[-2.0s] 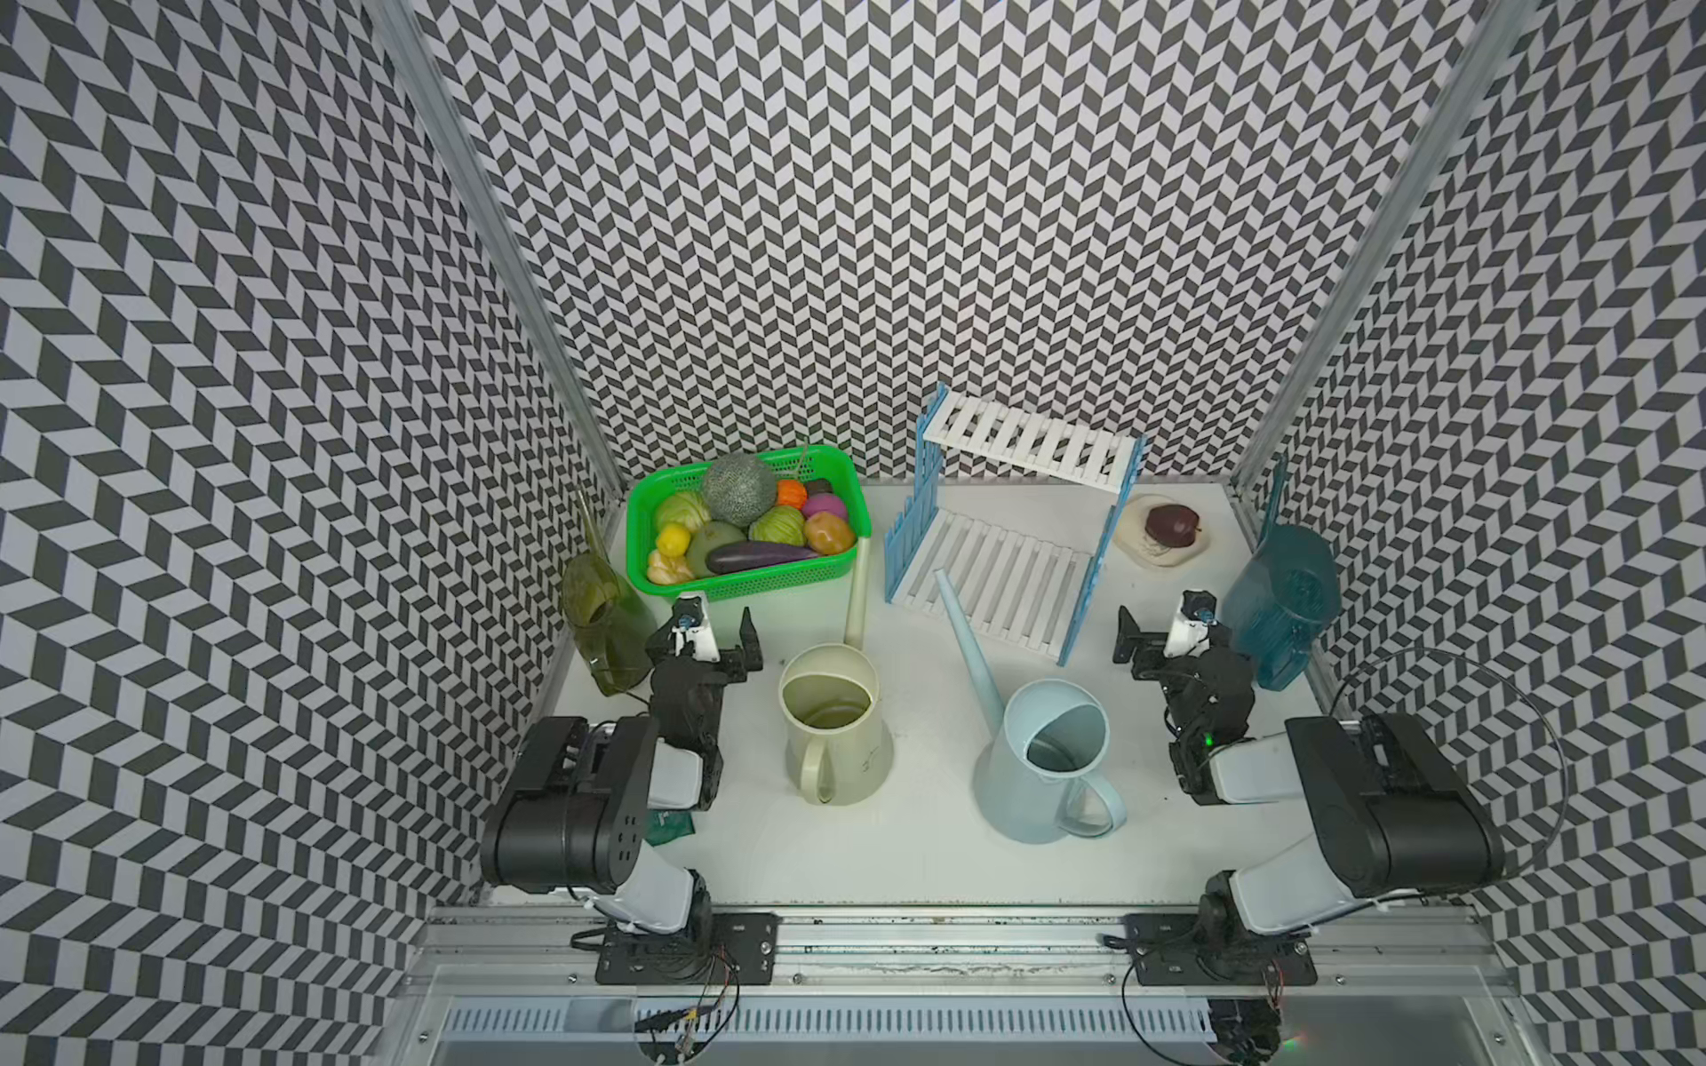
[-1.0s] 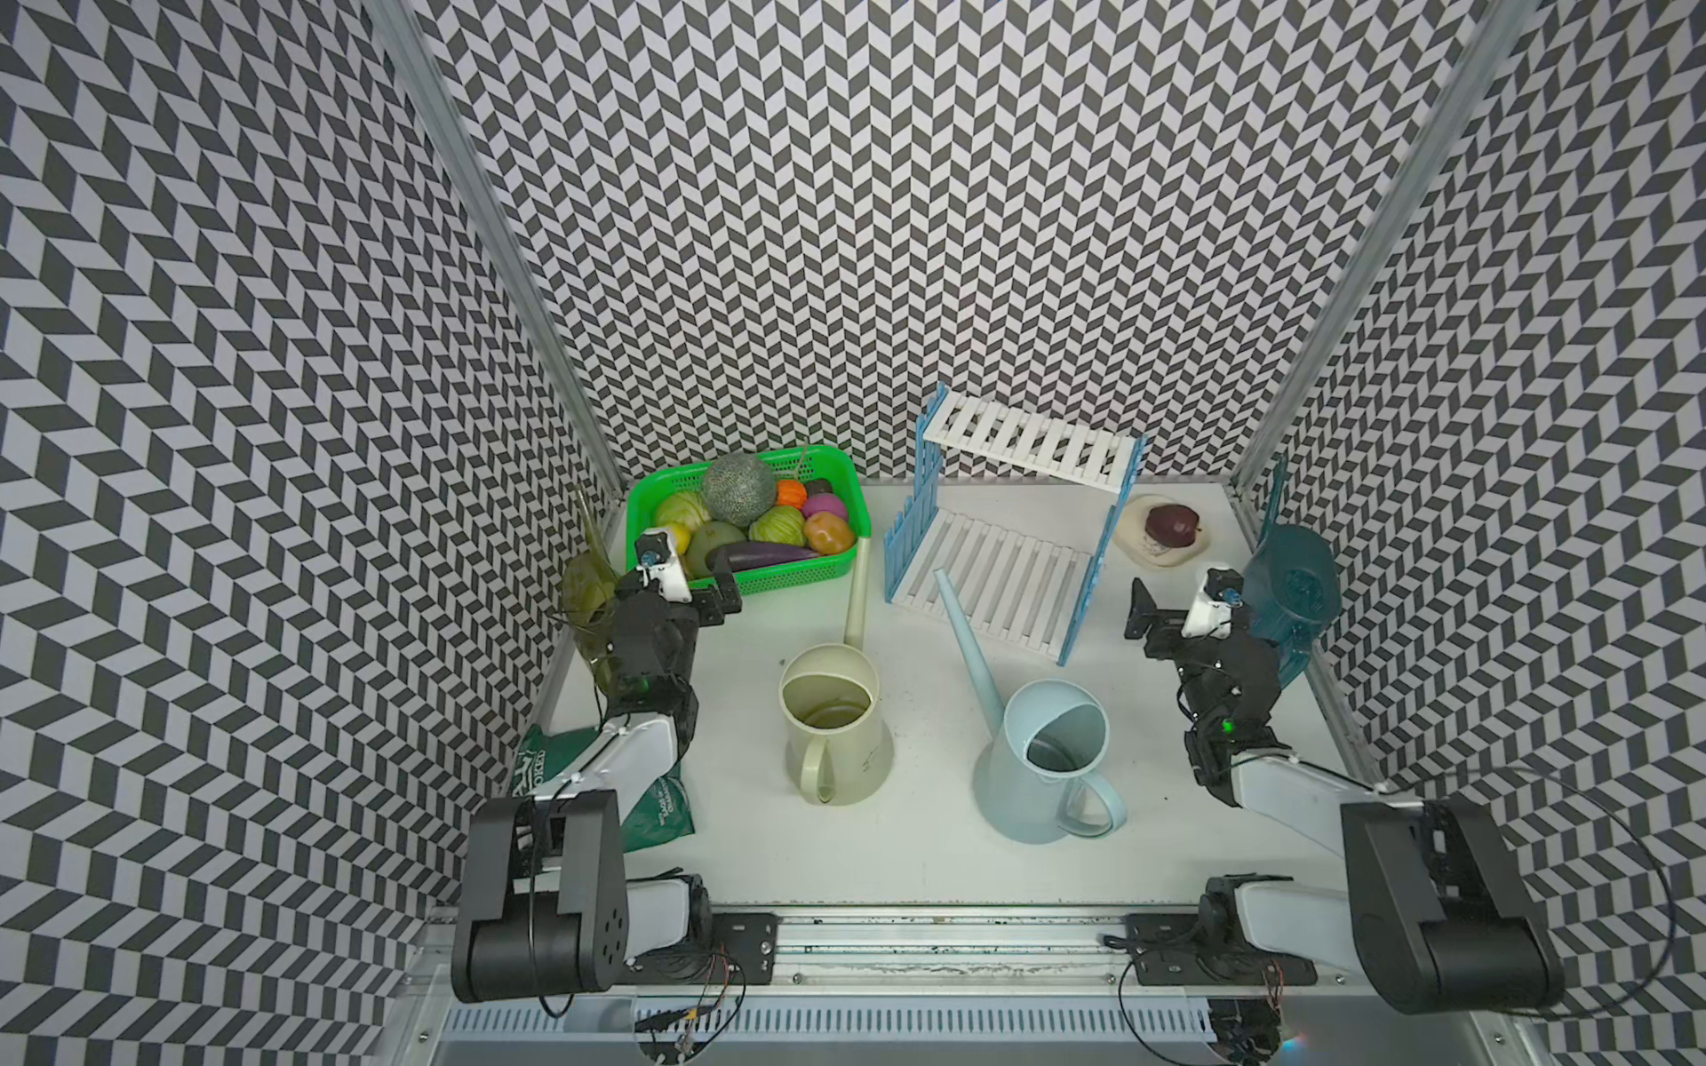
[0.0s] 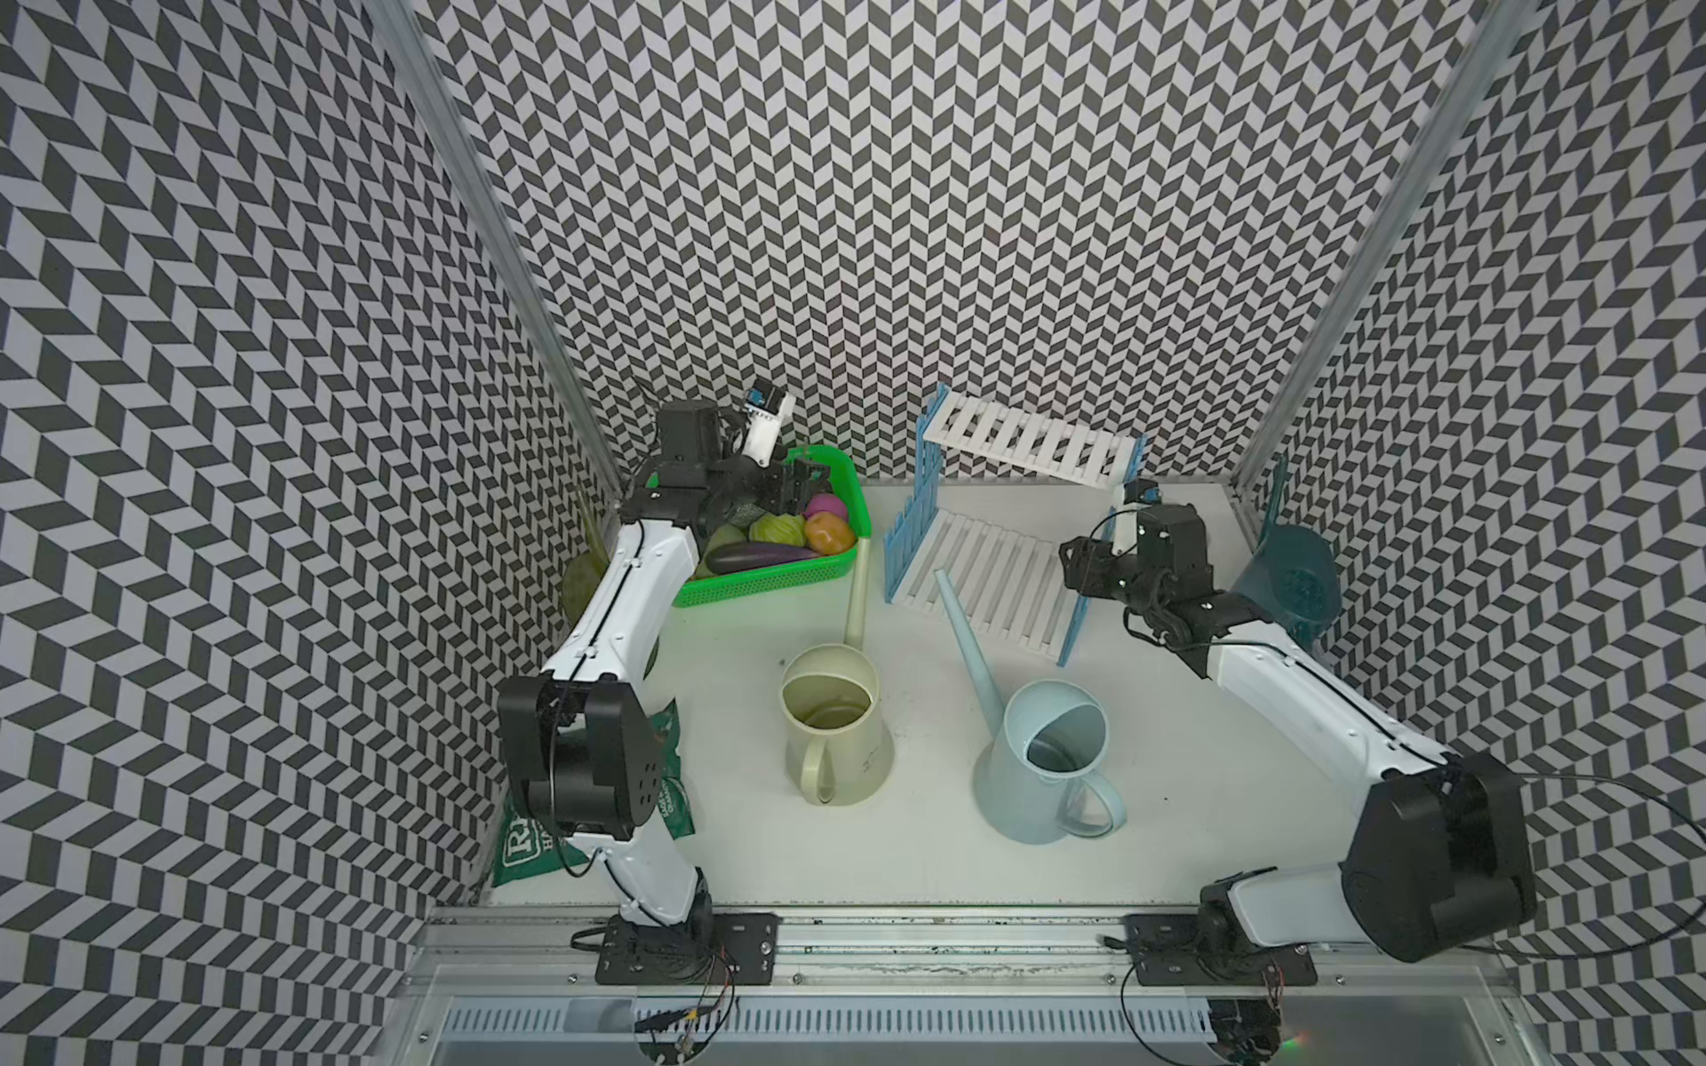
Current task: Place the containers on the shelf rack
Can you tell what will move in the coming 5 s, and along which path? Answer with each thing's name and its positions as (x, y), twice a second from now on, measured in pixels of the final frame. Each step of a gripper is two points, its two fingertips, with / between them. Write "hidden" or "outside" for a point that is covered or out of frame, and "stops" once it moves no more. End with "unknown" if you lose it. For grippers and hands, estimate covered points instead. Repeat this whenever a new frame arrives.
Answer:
blue and white shelf rack: (1013, 522) (1009, 520) (996, 512) (982, 499) stops
robot's left gripper: (783, 451)/(824, 469) (797, 459)/(837, 479) (799, 467)/(841, 488) (797, 473)/(838, 493) (798, 476)/(839, 497) (798, 480)/(839, 501) (797, 484)/(839, 507) (821, 495)/(860, 522) (842, 499)/(880, 529) (876, 502)/(912, 538) (887, 509)/(922, 545)
robot's right gripper: (1062, 547)/(1103, 552) (1068, 562)/(1096, 567) (1065, 544)/(1080, 545) (1051, 524)/(1067, 524) (1046, 511)/(1061, 510) (1027, 496)/(1064, 491) (1061, 521)/(1122, 493) (1075, 693)/(1120, 625) (1079, 765)/(1109, 688) (1082, 752)/(1118, 681) (1078, 748)/(1114, 687)

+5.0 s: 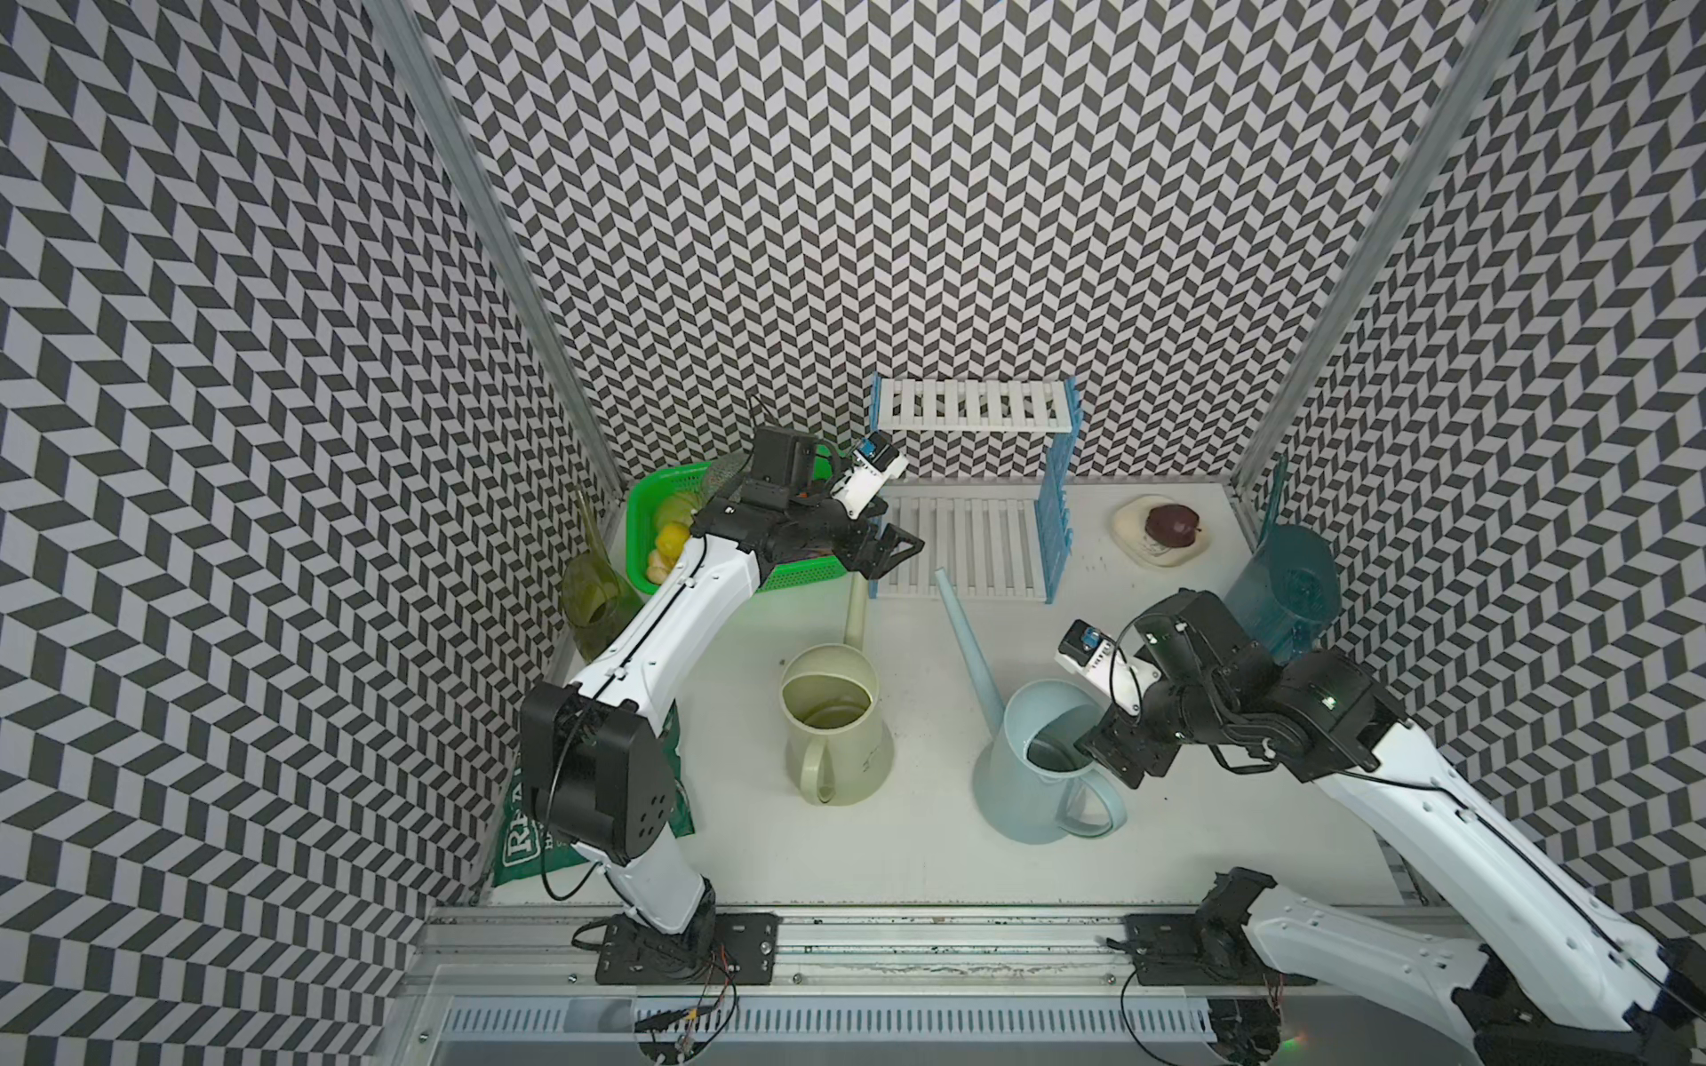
light blue watering can: (1042, 749) (1040, 746) (1009, 709) (986, 680) (978, 672) (978, 672) (978, 672) (980, 668) (985, 655) (979, 615) (981, 587)
robot's left gripper: (887, 509)/(922, 545) (896, 515)/(929, 552) (889, 512)/(923, 549) (872, 501)/(909, 537) (860, 494)/(899, 531) (854, 497)/(895, 535) (861, 503)/(898, 547) (865, 505)/(899, 551) (864, 506)/(899, 552) (860, 508)/(896, 555) (838, 481)/(882, 506)
robot's right gripper: (1078, 748)/(1114, 687) (1057, 728)/(1083, 690) (1032, 676)/(1047, 661) (1000, 640)/(1024, 623) (1022, 630)/(1074, 595) (1009, 725)/(1057, 680) (995, 729)/(1040, 698) (1005, 718)/(1021, 709) (1015, 707)/(1027, 702) (996, 662)/(1010, 658) (999, 622)/(1012, 620)

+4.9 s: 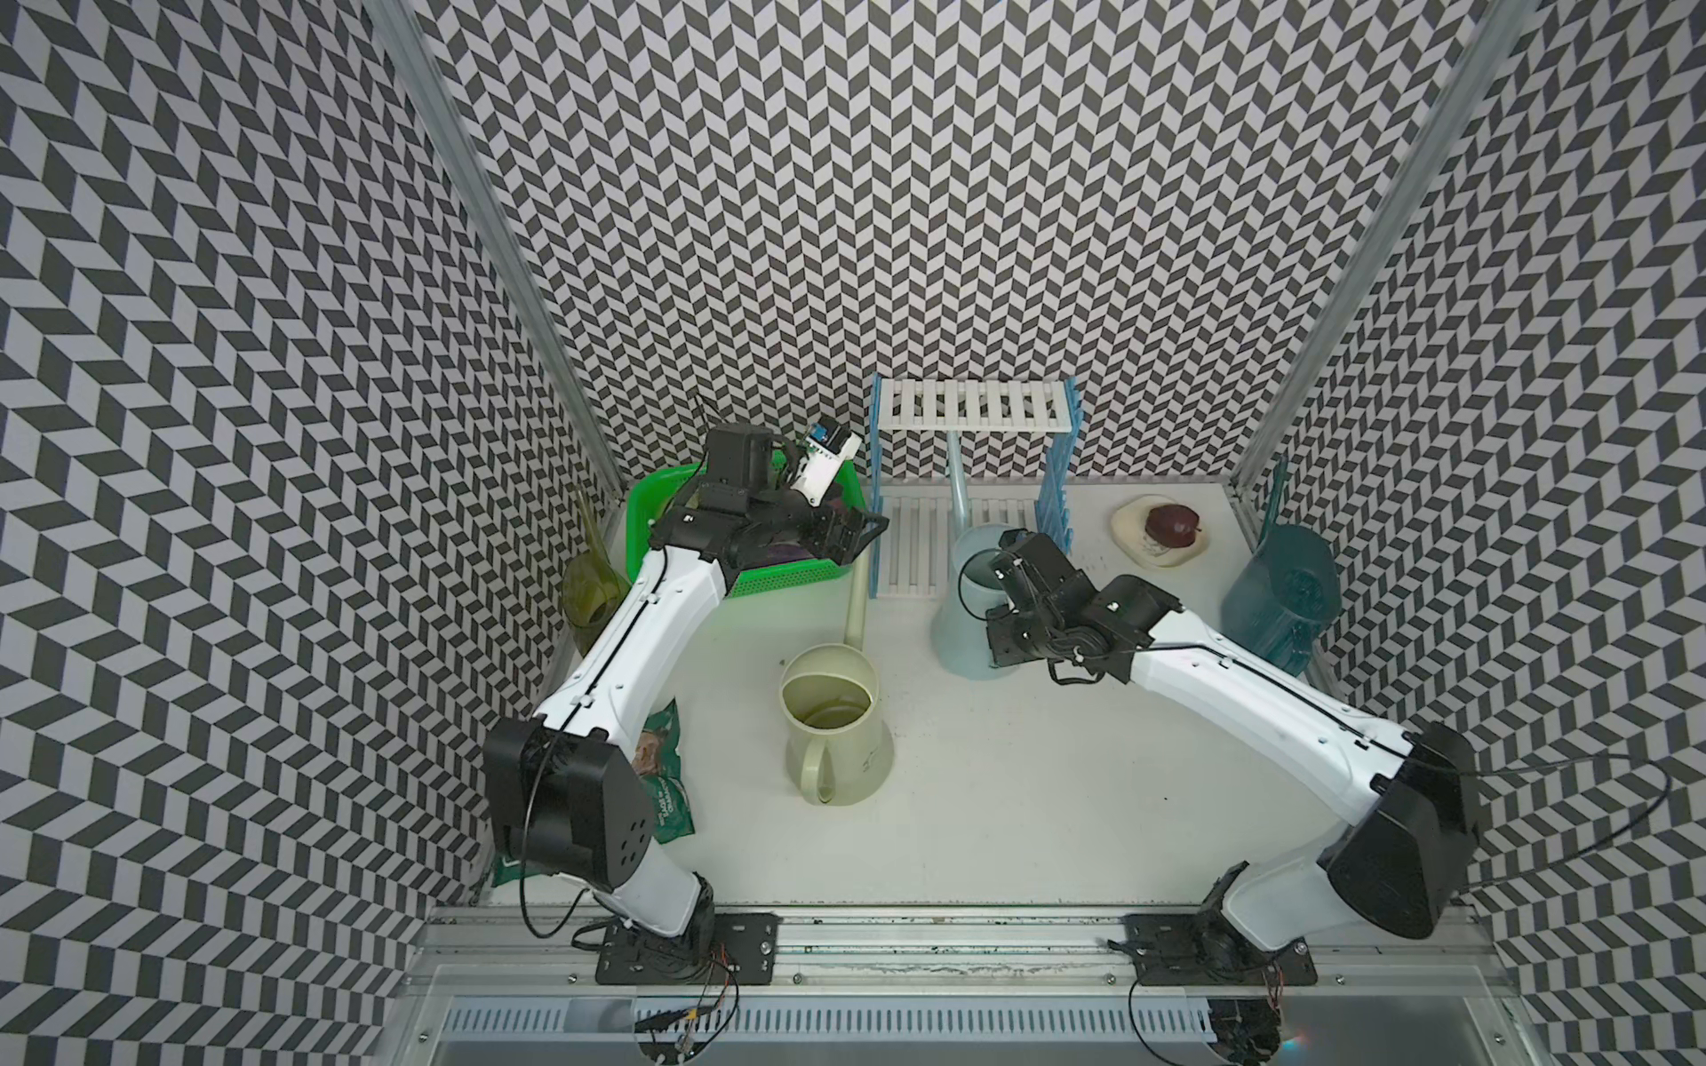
light blue watering can: (981, 592) (982, 570) (984, 549) (993, 536) (1002, 522) stops
robot's left gripper: (840, 490)/(884, 522) (852, 462)/(892, 476) (857, 476)/(890, 484) (861, 493)/(890, 500) (860, 503)/(887, 509) (864, 513)/(885, 517) (868, 522)/(885, 526) (867, 522)/(884, 525) (866, 522)/(885, 526) (858, 514)/(880, 520) (849, 496)/(875, 504)
robot's right gripper: (1000, 629)/(1013, 627) (995, 598)/(1008, 595) (998, 579)/(1011, 577) (1006, 564)/(1019, 563) (1012, 549)/(1024, 549) (1012, 547)/(1024, 547) (1011, 543)/(1023, 544) (1007, 537)/(1027, 538) (998, 535)/(1030, 536) (1009, 514)/(1058, 517) (1019, 504)/(1083, 505)

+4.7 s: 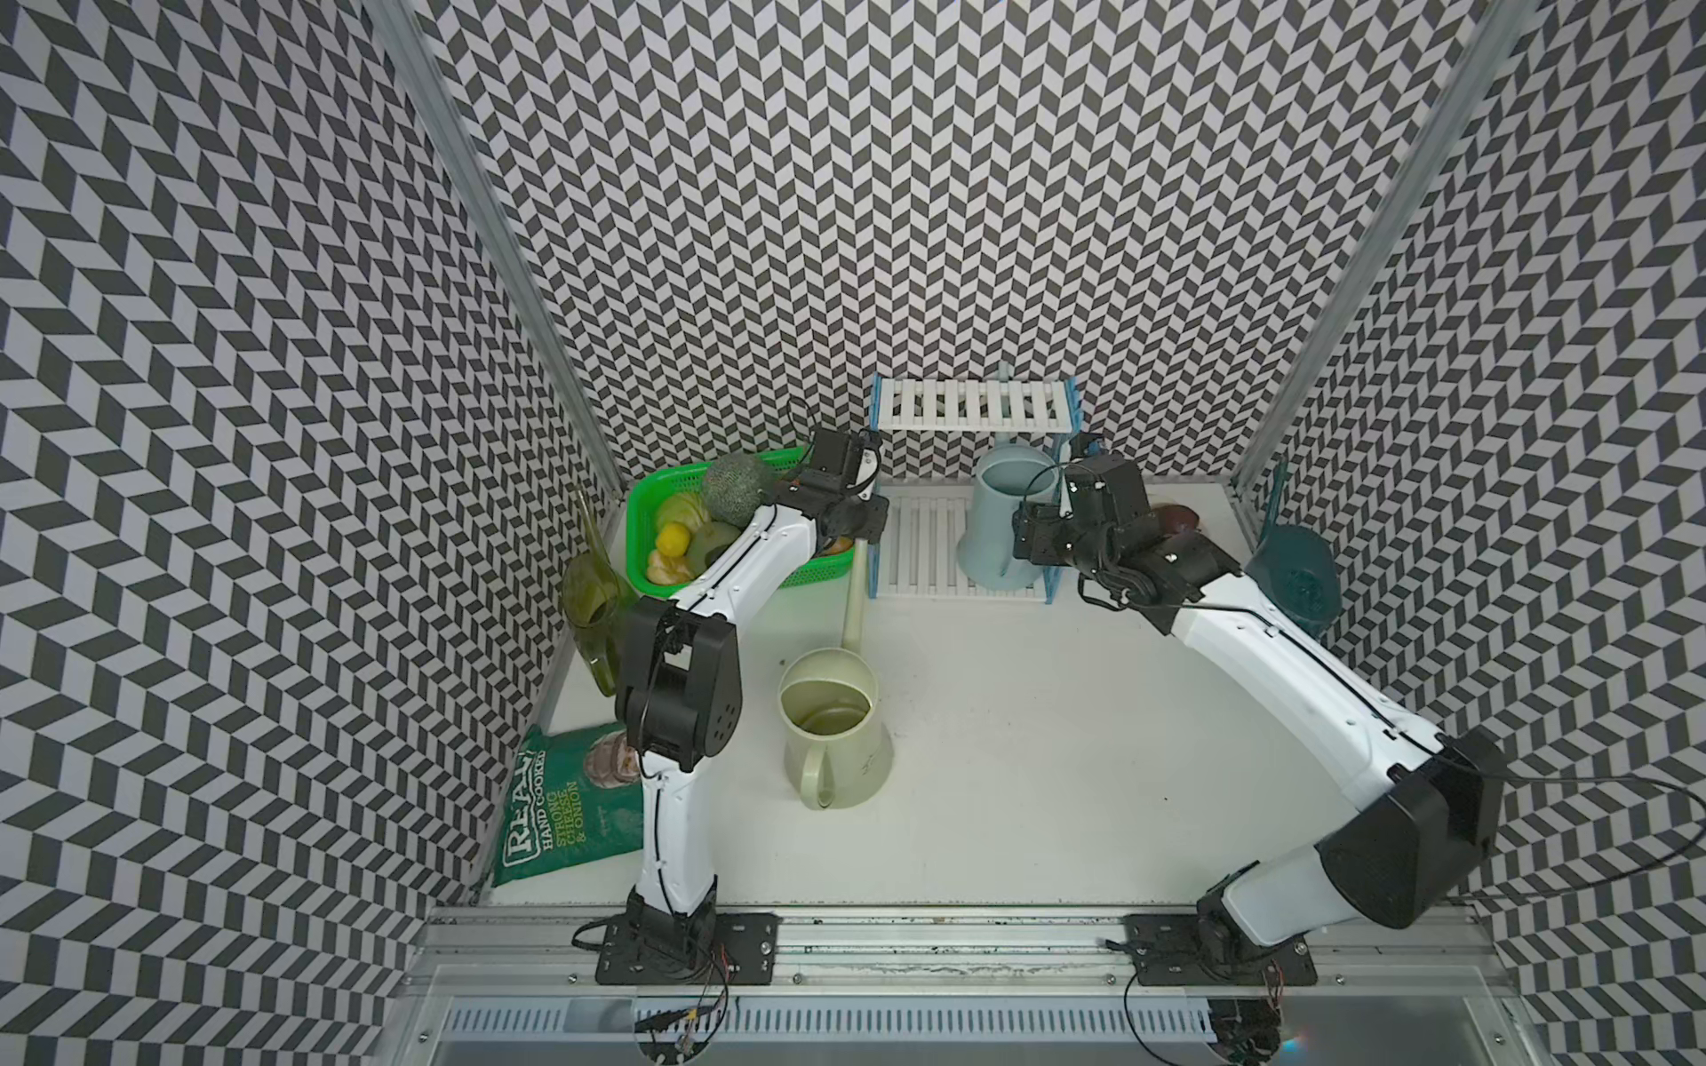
translucent olive watering can: (608, 616) (608, 616) (608, 616) (608, 616) (608, 616) (608, 616) (607, 614) (601, 592) (645, 505) (768, 471) (864, 531)
robot's left gripper: (855, 509)/(879, 516) (842, 482)/(871, 491) (738, 450)/(789, 462) (555, 612)/(625, 603) (576, 661)/(630, 653) (585, 658)/(622, 652) (592, 655)/(611, 652) (582, 637)/(602, 634) (590, 530)/(610, 530) (746, 480)/(763, 489) (863, 543)/(877, 554)
robot's right gripper: (1017, 516)/(1073, 519) (1018, 509)/(1083, 509) (969, 515)/(1036, 494) (897, 558)/(958, 517) (900, 561)/(961, 520) (901, 562)/(962, 521) (902, 567)/(963, 528) (910, 572)/(972, 532) (918, 565)/(982, 527) (972, 524)/(1045, 501) (1043, 494)/(1122, 484)

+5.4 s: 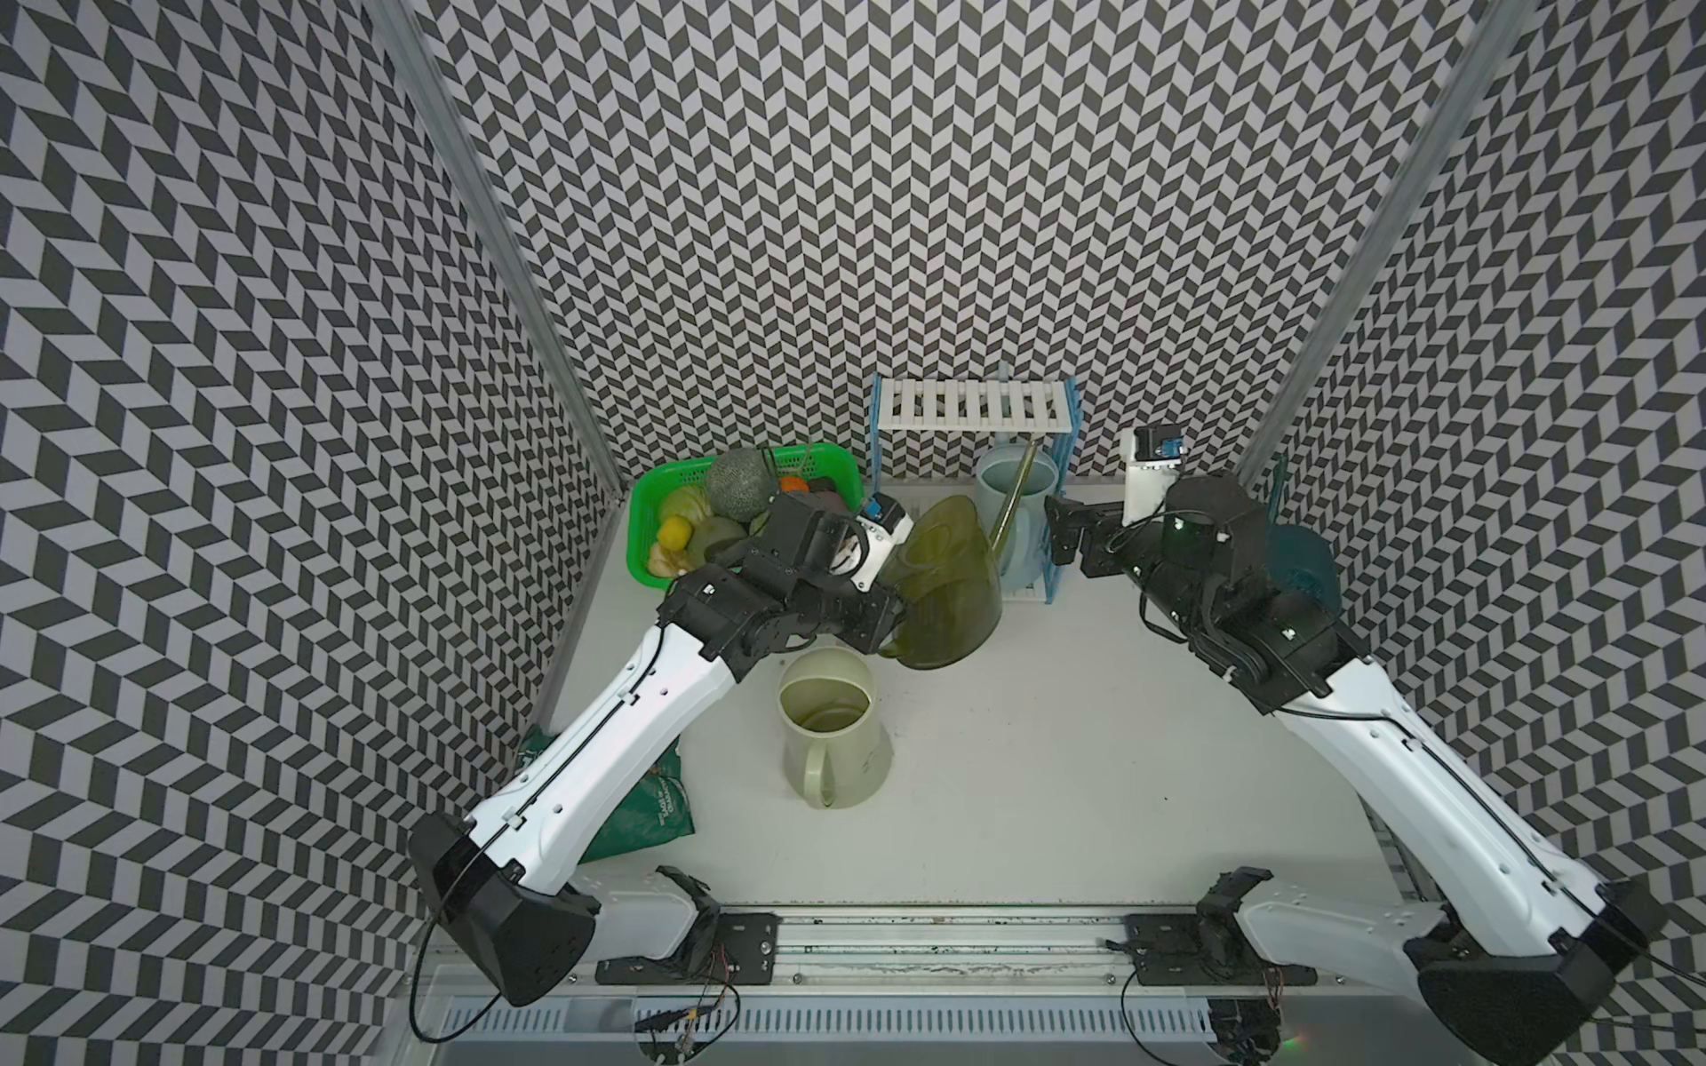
translucent olive watering can: (941, 578) (930, 581) (930, 575) (928, 569) (930, 548) (920, 529) stops
robot's left gripper: (894, 600)/(909, 608) (890, 604)/(907, 609) (898, 607)/(916, 611) (902, 603)/(920, 606) (916, 573)/(932, 575) (902, 554)/(918, 555) (908, 545)/(923, 546) (903, 544)/(928, 546) (900, 521)/(933, 522) (905, 464)/(974, 491) (967, 516)/(1013, 570)
robot's right gripper: (1049, 500)/(1128, 491) (1046, 516)/(1123, 505) (1048, 516)/(1125, 506) (1046, 524)/(1122, 513) (1045, 525)/(1121, 513) (1047, 529)/(1123, 516) (1047, 532)/(1122, 519) (1046, 534)/(1121, 521) (1062, 533)/(1139, 524) (1216, 558)/(1295, 584) (1259, 621)/(1334, 660)

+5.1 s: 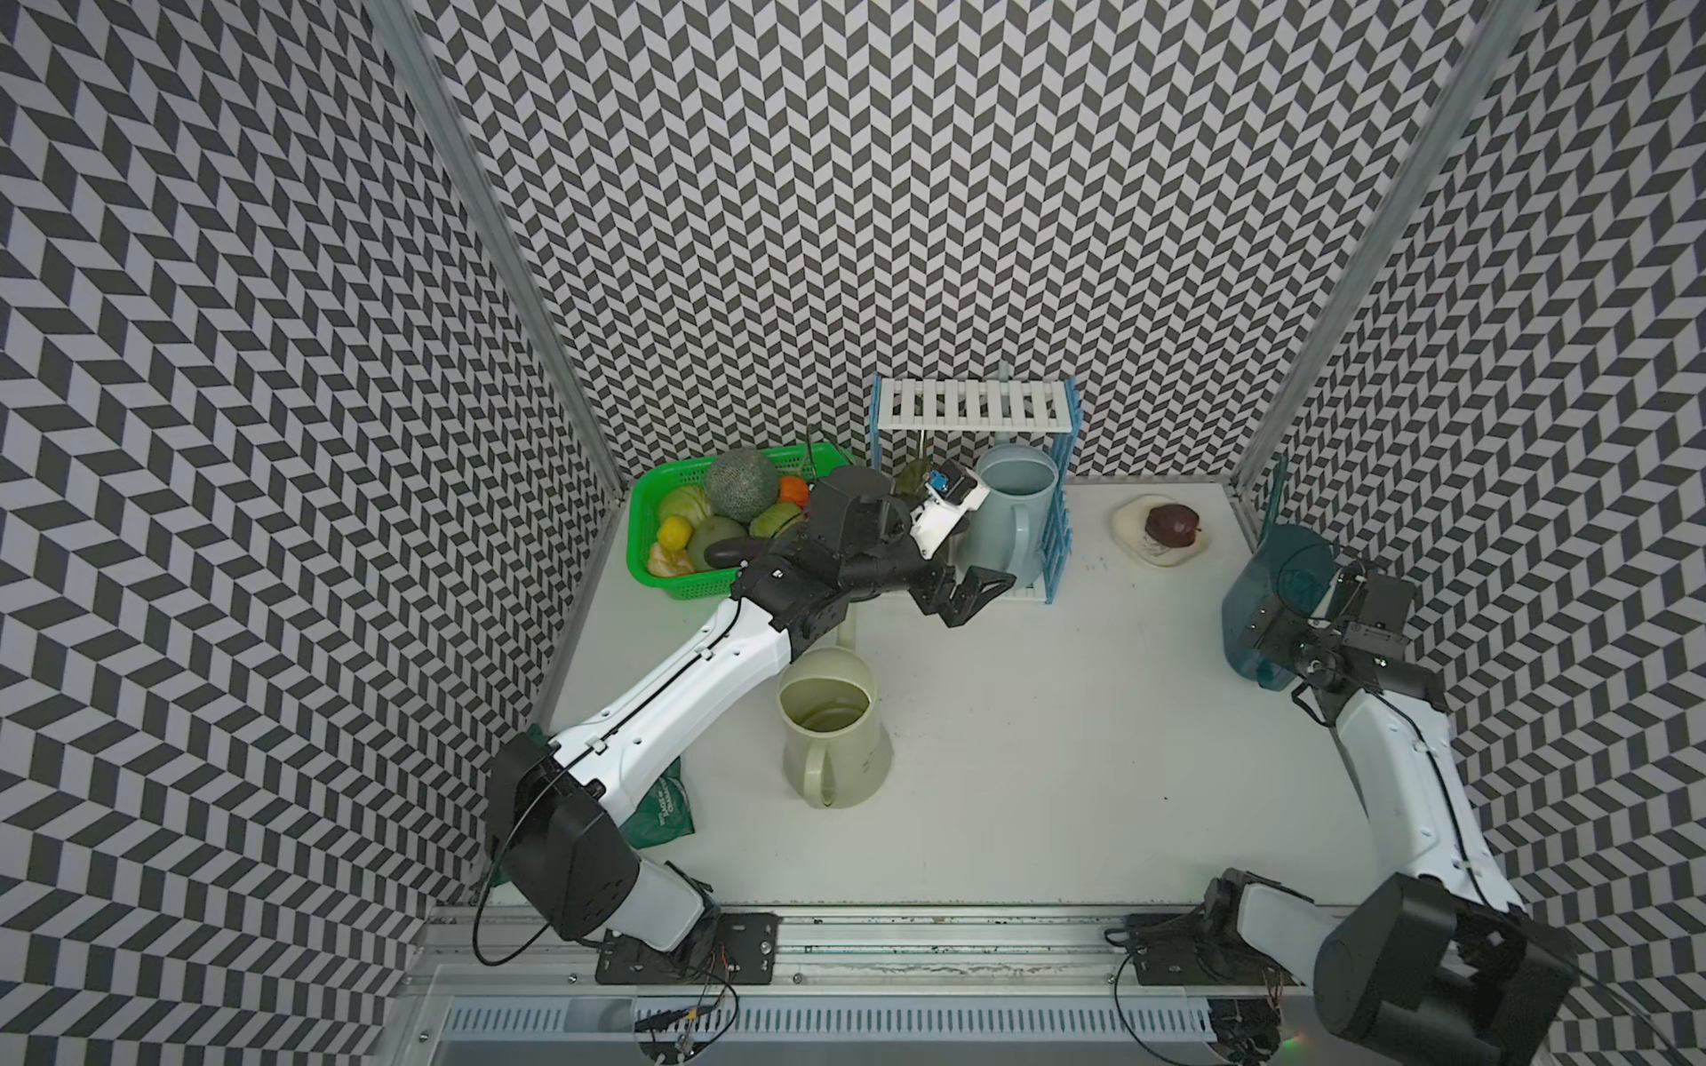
translucent teal watering can: (1279, 600) (1277, 600) (1271, 597) (1271, 597) (1277, 600) (1280, 586) (1283, 573) (1299, 526) (1291, 480) (1221, 457) (1130, 449)
robot's left gripper: (968, 524)/(1012, 579) (972, 528)/(1013, 585) (971, 532)/(1012, 587) (964, 536)/(1005, 589) (959, 538)/(1000, 589) (951, 541)/(993, 589) (921, 530)/(969, 566) (861, 487)/(924, 504) (860, 472)/(899, 479) (864, 494)/(891, 498) (865, 503)/(884, 506)
robot's right gripper: (1254, 619)/(1328, 656) (1228, 631)/(1290, 660) (1227, 626)/(1268, 643) (1239, 643)/(1273, 659) (1251, 648)/(1269, 656) (1250, 652)/(1266, 659) (1258, 638)/(1274, 646) (1282, 591)/(1300, 599) (1276, 559)/(1294, 565) (1217, 541)/(1234, 544) (1143, 531)/(1159, 532)

